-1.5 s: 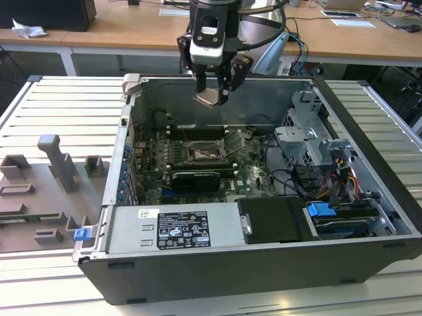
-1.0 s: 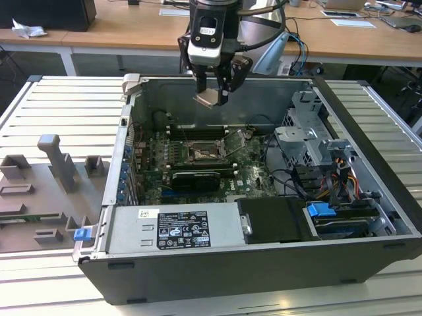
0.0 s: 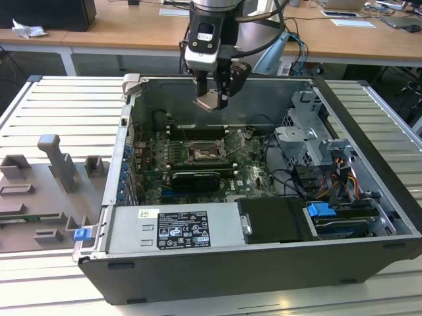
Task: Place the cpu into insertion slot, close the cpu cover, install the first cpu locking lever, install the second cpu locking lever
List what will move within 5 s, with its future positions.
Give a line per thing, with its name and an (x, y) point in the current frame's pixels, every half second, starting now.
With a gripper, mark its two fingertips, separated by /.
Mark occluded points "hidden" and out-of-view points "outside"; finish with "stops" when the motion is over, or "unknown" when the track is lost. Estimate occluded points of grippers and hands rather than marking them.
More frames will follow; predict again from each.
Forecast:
silver CPU chip: (209, 101) (209, 102) (209, 104) (209, 105) (209, 107) (210, 109) (210, 110) (210, 113) (210, 117) (210, 120) (209, 122)
gripper: (223, 118)/(204, 107) (222, 120)/(206, 109) (222, 122)/(207, 110) (222, 124)/(208, 111) (221, 125)/(209, 112) (221, 127)/(211, 113) (220, 131)/(212, 116) (219, 133)/(213, 119) (219, 137)/(213, 122) (218, 140)/(212, 125) (218, 142)/(212, 127)

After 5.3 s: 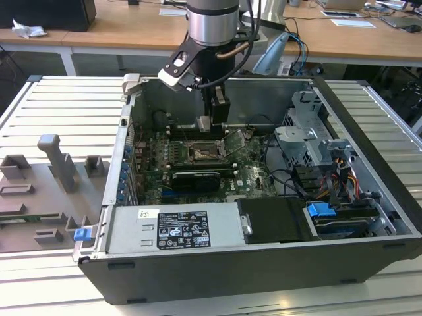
silver CPU chip: (209, 122) (209, 124) (209, 126) (209, 129) (208, 132) (208, 134) (207, 136) (207, 138) (207, 140) (206, 142) (206, 145)
gripper: (218, 143)/(212, 128) (218, 144)/(212, 129) (217, 146)/(212, 131) (216, 150)/(211, 135) (216, 154)/(212, 139) (215, 156)/(212, 141) (215, 158)/(211, 143) (214, 159)/(211, 144) (214, 161)/(211, 146) (213, 162)/(210, 147) (213, 164)/(210, 150)

